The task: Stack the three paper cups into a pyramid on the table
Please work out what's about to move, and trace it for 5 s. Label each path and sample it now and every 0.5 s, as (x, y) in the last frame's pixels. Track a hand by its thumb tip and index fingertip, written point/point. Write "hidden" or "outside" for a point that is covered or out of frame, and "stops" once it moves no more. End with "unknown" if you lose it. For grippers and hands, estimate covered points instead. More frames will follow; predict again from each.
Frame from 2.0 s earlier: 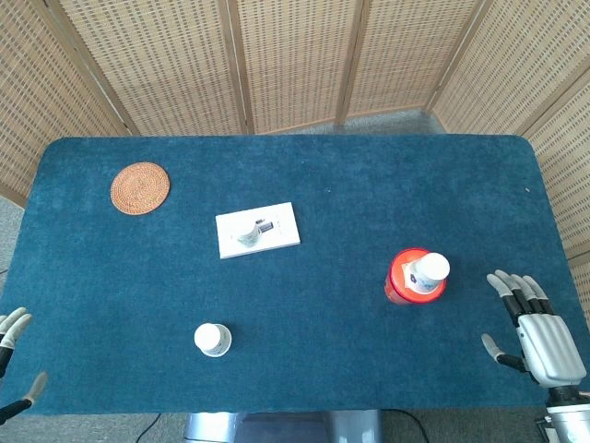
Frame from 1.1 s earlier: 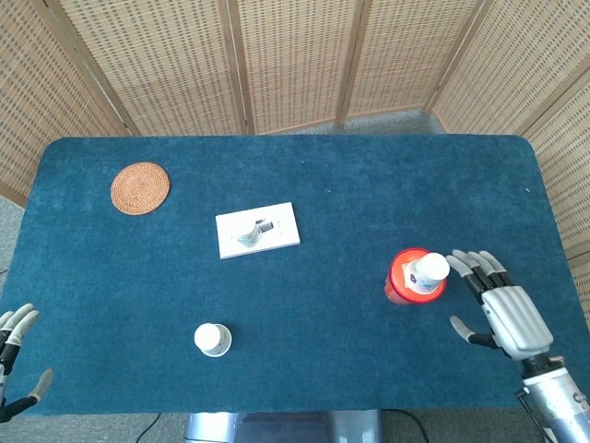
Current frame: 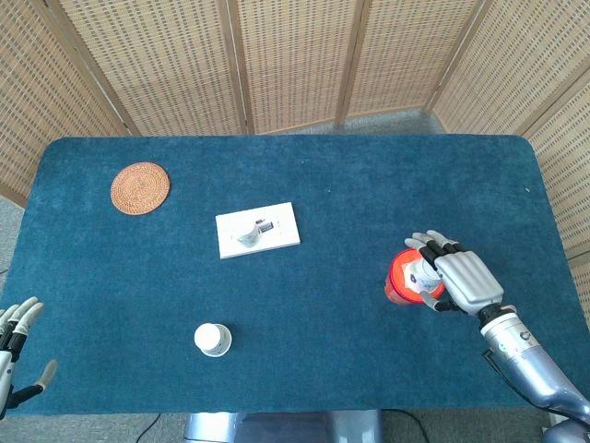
white paper cup: (428, 273) (429, 277) (423, 284) (392, 291) (350, 295) (321, 295) (316, 293) stops
left robot hand: (54, 361)/(42, 305) (54, 361)/(42, 305) (54, 361)/(42, 305) (53, 360)/(41, 304) (50, 361)/(38, 304) (45, 362)/(30, 305) (42, 363)/(28, 305) (40, 363)/(25, 306) (38, 363)/(23, 306) (39, 364)/(24, 307) (43, 363)/(29, 306)
right robot hand: (422, 293)/(407, 241) (421, 290)/(409, 257) (413, 294)/(400, 265) (383, 302)/(365, 276) (339, 308)/(323, 284) (310, 309)/(294, 287) (306, 305)/(292, 283) (305, 300)/(292, 279) (303, 298)/(291, 277) (308, 298)/(292, 270) (313, 301)/(289, 261)

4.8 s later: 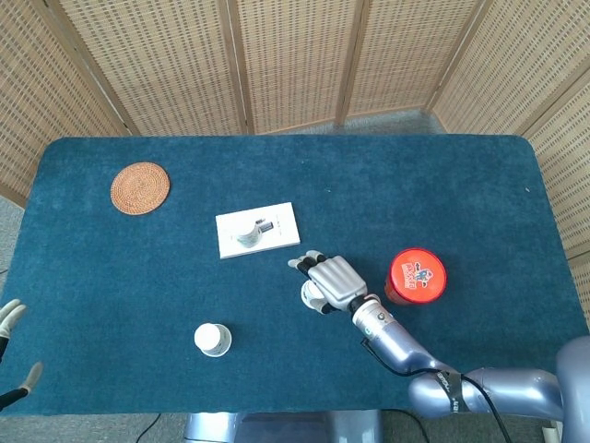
white paper cup: (213, 340) (213, 340) (213, 340) (213, 340) (213, 340) (213, 340) (213, 340) (212, 339) (212, 334) (223, 317) (244, 301)
left robot hand: (41, 364)/(25, 306) (47, 362)/(36, 305) (56, 356)/(49, 300) (92, 349)/(99, 293) (143, 351)/(159, 302) (188, 354)/(212, 309) (209, 356)/(232, 317) (215, 355)/(232, 324) (220, 348)/(232, 323) (230, 331)/(242, 306) (251, 315)/(263, 290)
right robot hand: (312, 302)/(289, 264) (314, 300)/(289, 257) (338, 281)/(318, 232) (395, 273)/(380, 223) (411, 277)/(400, 227) (425, 281)/(417, 231) (431, 281)/(423, 231) (433, 281)/(425, 231) stops

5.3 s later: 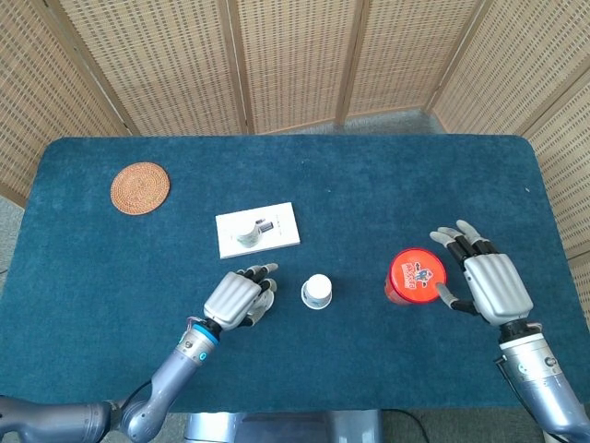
white paper cup: (257, 296) (269, 297) (269, 297) (269, 297) (269, 297) (269, 297) (270, 297) (276, 296) (286, 294) stops
left robot hand: (264, 309)/(275, 285) (276, 309)/(292, 280) (269, 313)/(289, 276) (231, 316)/(252, 280) (239, 318)/(262, 275) (263, 314)/(283, 277) (270, 311)/(284, 282) (276, 308)/(288, 281) (284, 308)/(297, 281) stops
right robot hand: (438, 284)/(431, 234) (445, 286)/(438, 235) (443, 286)/(437, 236) (439, 287)/(431, 236) (440, 287)/(433, 237) (446, 286)/(440, 236) (447, 286)/(442, 235) (449, 285)/(443, 234) (453, 286)/(449, 235) stops

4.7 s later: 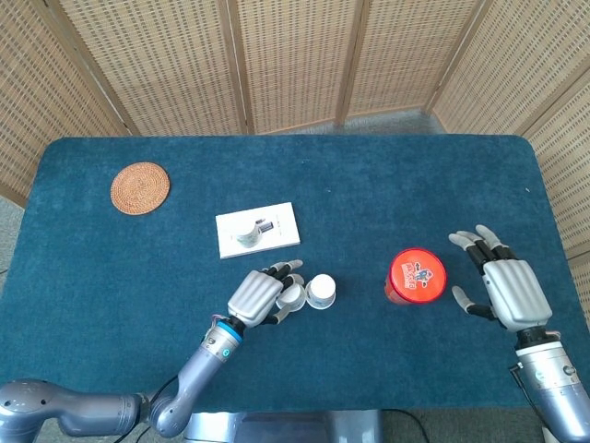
white paper cup: (246, 232) (246, 232) (246, 232) (246, 232) (246, 232) (246, 232) (246, 234) (247, 237) (267, 251) (296, 274) (307, 285)
left robot hand: (289, 308)/(302, 281) (286, 306)/(301, 277) (251, 286)/(271, 244) (224, 267)/(245, 221) (221, 253)/(239, 209) (232, 247)/(248, 207) (238, 246)/(251, 214) (241, 246)/(254, 218) (258, 259)/(274, 231) (284, 281)/(305, 254) (295, 293)/(317, 266)
right robot hand: (454, 288)/(450, 236) (454, 290)/(449, 238) (452, 291)/(446, 239) (454, 292)/(449, 241) (462, 292)/(459, 240) (470, 291)/(468, 239) (473, 291)/(472, 239) (471, 290)/(470, 238) (470, 291)/(470, 239) (473, 293)/(473, 241) (480, 294)/(481, 243)

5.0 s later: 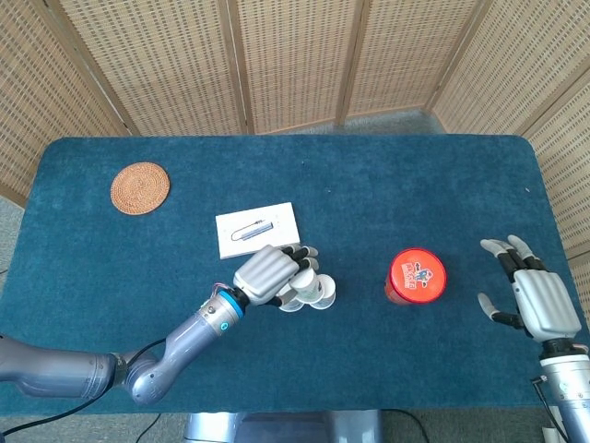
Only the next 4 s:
left robot hand: (295, 293)/(317, 266) (296, 293)/(318, 268) (298, 293)/(322, 264) (298, 293)/(325, 260) (290, 292)/(320, 255) (263, 295)/(294, 251) (185, 309)/(208, 258) (85, 337)/(92, 280) (19, 365)/(12, 305)
right robot hand: (480, 294)/(481, 243) (485, 296)/(487, 244) (488, 297)/(491, 244) (489, 296)/(493, 243) (492, 295)/(496, 241) (492, 294)/(496, 241) (487, 297)/(489, 244) (495, 302)/(499, 246) (513, 307)/(522, 249)

